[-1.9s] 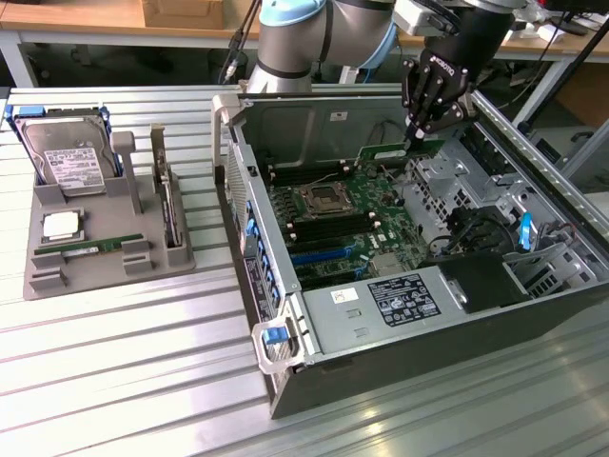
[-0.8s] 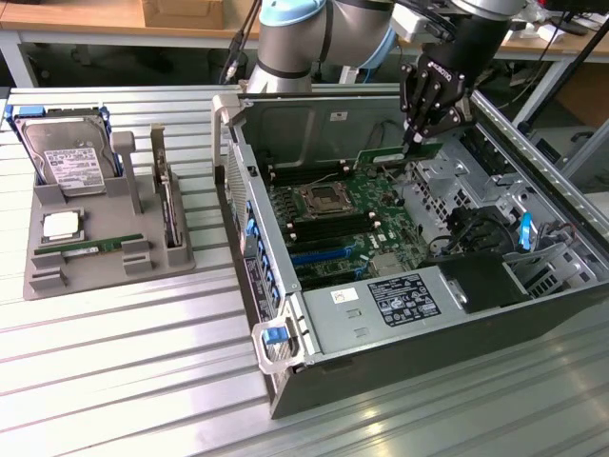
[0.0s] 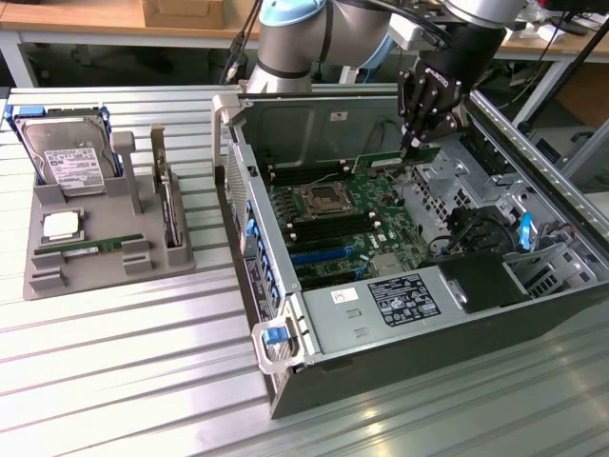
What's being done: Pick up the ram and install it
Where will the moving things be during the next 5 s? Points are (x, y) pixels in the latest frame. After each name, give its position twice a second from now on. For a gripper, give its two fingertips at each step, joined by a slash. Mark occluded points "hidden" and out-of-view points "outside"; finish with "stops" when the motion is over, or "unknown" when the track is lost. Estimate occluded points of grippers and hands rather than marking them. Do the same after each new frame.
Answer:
green RAM stick: (396, 159) (395, 161) (394, 164) (393, 165) (392, 167) (391, 169) (390, 171) (389, 173) (388, 175) stops
gripper: (403, 153)/(404, 154) (402, 154)/(404, 156) (401, 157)/(402, 159) (400, 160)/(401, 161) (399, 162)/(400, 163) (398, 163)/(399, 165) (397, 165)/(398, 167) (396, 167)/(397, 169) (395, 169)/(397, 170) stops

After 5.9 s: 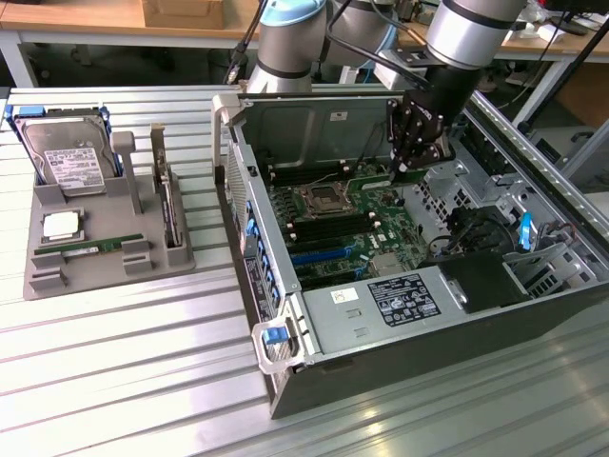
green RAM stick: (385, 181) (385, 183) (384, 185) (383, 187) (383, 188) (382, 189) (381, 191) (381, 192) stops
gripper: (392, 176)/(393, 177) (392, 177)/(393, 179) (390, 179)/(392, 181) (390, 181)/(391, 183) (389, 183)/(390, 185) (388, 185)/(389, 186) (387, 186)/(388, 188) (387, 188)/(388, 189) stops

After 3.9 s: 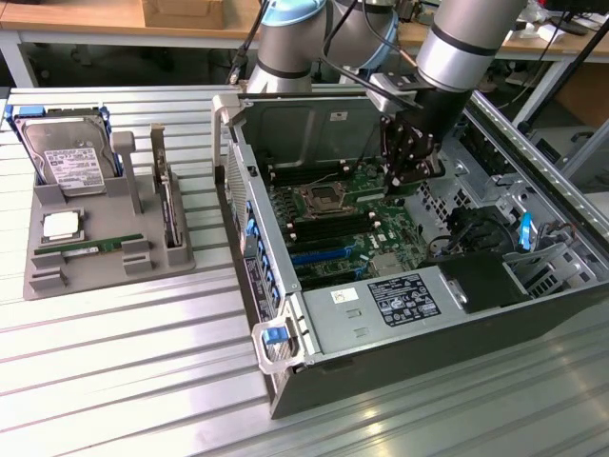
green RAM stick: (381, 193) (380, 195) (379, 196) (378, 198) (377, 199) (377, 200) (376, 202) (375, 203) (374, 204) (369, 206) (362, 209)
gripper: (386, 189)/(387, 190) (386, 190)/(387, 191) (385, 191)/(386, 193) (384, 193)/(385, 194) (384, 194)/(385, 195) (383, 195)/(384, 196) (382, 196)/(383, 198) (382, 198)/(383, 199) (381, 199)/(382, 201) (373, 201)/(374, 202) (369, 202)/(370, 204)

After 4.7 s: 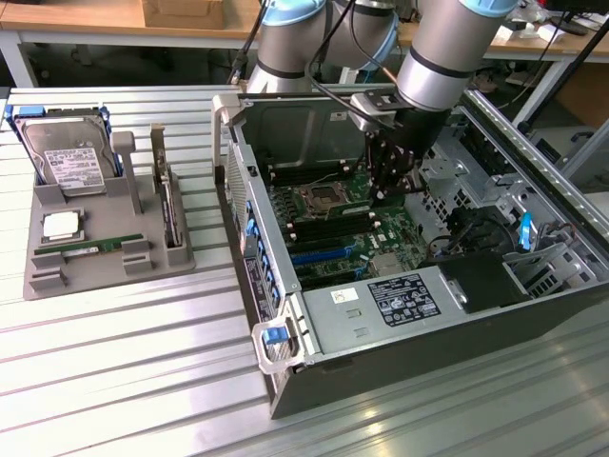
green RAM stick: (366, 207) (359, 210) (352, 213) (345, 216) (342, 218) (339, 220) (337, 222) (336, 224) stops
gripper: (371, 201)/(372, 203) (365, 204)/(366, 206) (359, 207)/(359, 209) (352, 212)/(353, 213) (349, 214)/(350, 216) (347, 216)/(348, 217) (346, 217)/(347, 218) stops

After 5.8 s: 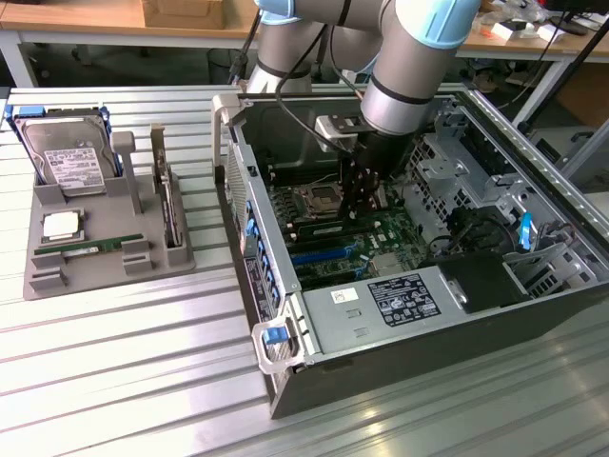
gripper: (343, 216)/(347, 224) (347, 215)/(347, 216) (366, 213)/(367, 213) (387, 210)/(387, 211) (394, 207)/(394, 207) (397, 201)/(397, 201) (397, 201)/(397, 201) (390, 202)/(390, 203) (381, 207)/(382, 207) (378, 212)/(379, 213) (377, 216)/(377, 216)

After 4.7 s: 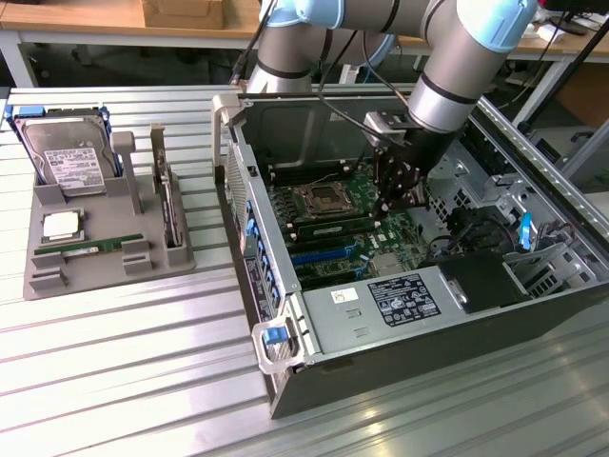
gripper: (378, 214)/(378, 214) (376, 216)/(377, 217) (377, 215)/(377, 215) (376, 218)/(376, 218) (374, 213)/(374, 214) (349, 217)/(349, 217) (325, 220)/(326, 220) (307, 223)/(307, 223) (305, 225)/(305, 225) (305, 224)/(306, 224) (320, 219)/(321, 220)

